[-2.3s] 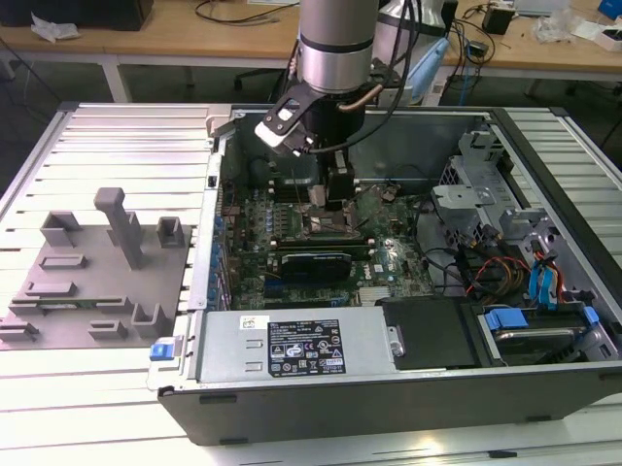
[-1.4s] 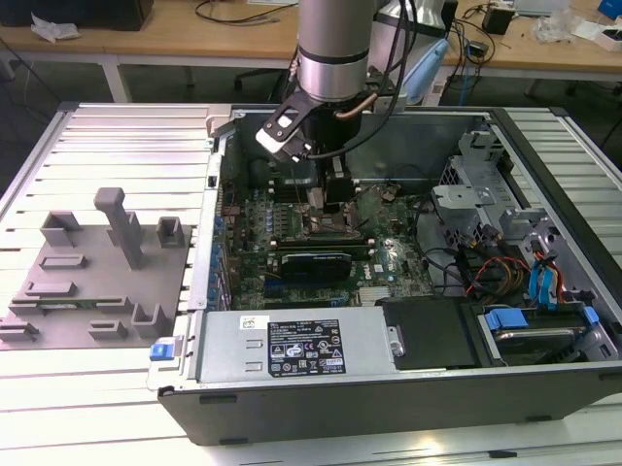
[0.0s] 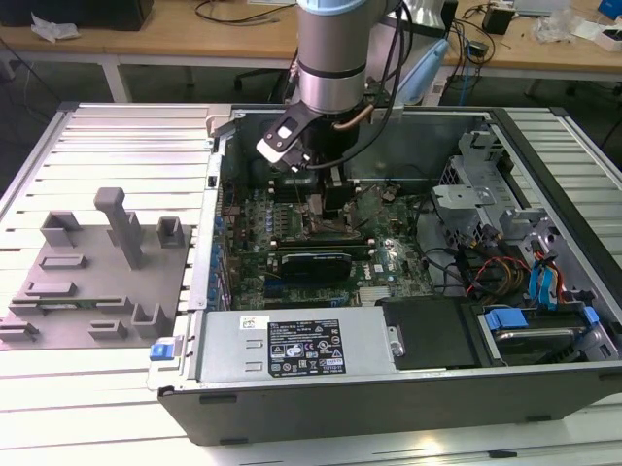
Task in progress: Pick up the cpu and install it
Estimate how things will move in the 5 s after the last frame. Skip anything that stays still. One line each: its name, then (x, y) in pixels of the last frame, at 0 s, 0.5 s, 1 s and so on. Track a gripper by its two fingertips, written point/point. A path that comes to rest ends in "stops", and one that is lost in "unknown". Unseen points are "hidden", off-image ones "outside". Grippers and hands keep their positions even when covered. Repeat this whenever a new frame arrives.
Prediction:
square silver CPU: (324, 205) (324, 207) (325, 210) (326, 212) (326, 214) stops
gripper: (328, 218)/(323, 198) (330, 221)/(325, 200) (330, 223)/(325, 203) (330, 225)/(325, 205) (330, 227)/(325, 207) stops

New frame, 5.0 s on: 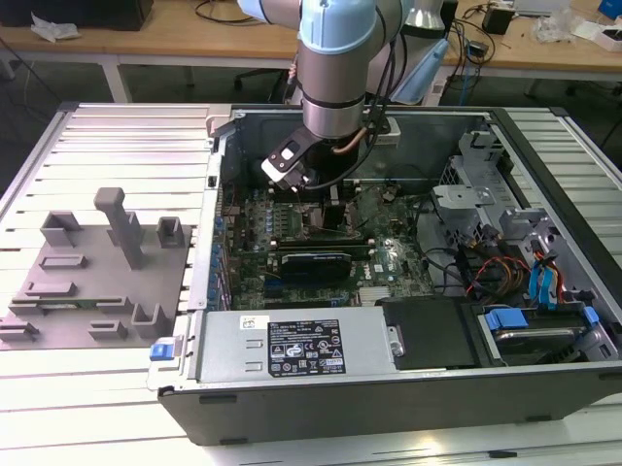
gripper: (328, 232)/(326, 212) (328, 232)/(325, 212) (328, 233)/(325, 212) (329, 233)/(325, 209) (329, 228)/(326, 205) (330, 225)/(327, 201) (330, 223)/(327, 204) (328, 216)/(328, 212) stops

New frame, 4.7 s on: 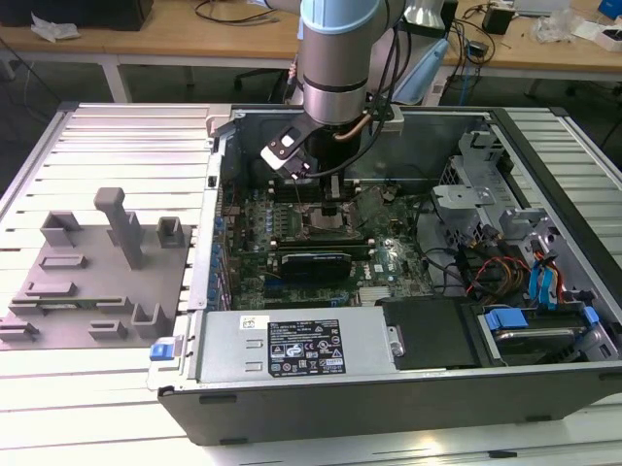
gripper: (328, 215)/(328, 214) (328, 217)/(328, 217) (328, 219)/(328, 219) (328, 221)/(327, 221) (327, 221)/(327, 221) (327, 222)/(327, 221) (328, 217)/(328, 217) (330, 203)/(330, 202) stops

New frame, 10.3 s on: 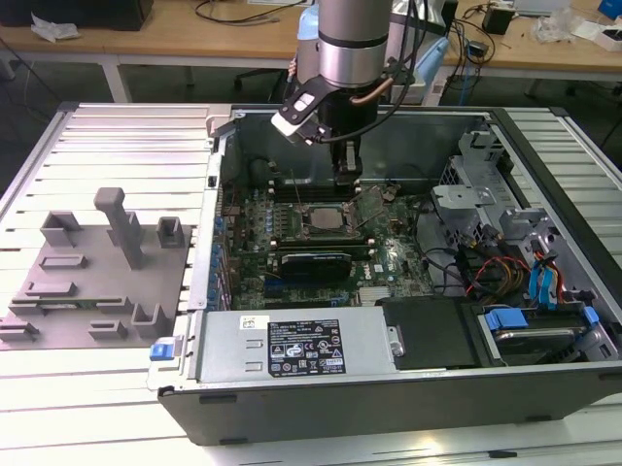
gripper: (340, 194)/(340, 194) (343, 194)/(343, 194) (347, 194)/(347, 194) (351, 194)/(351, 194) (358, 194)/(358, 194) (360, 194)/(360, 194) (364, 194)/(364, 194) (366, 194)/(366, 194) (369, 194)/(369, 194) (371, 194)/(371, 194) (375, 194)/(375, 194)

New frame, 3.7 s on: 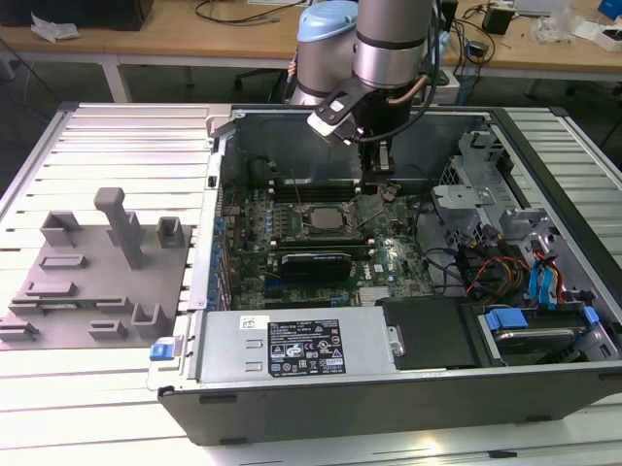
gripper: (368, 194)/(368, 194) (370, 194)/(370, 194) (372, 194)/(372, 194) (376, 194)/(376, 193) (380, 194)/(380, 193) (384, 194)/(383, 193) (387, 194)/(387, 193) (393, 194)/(393, 193) (395, 195)/(395, 194) (394, 198)/(394, 198) (392, 202)/(392, 201)

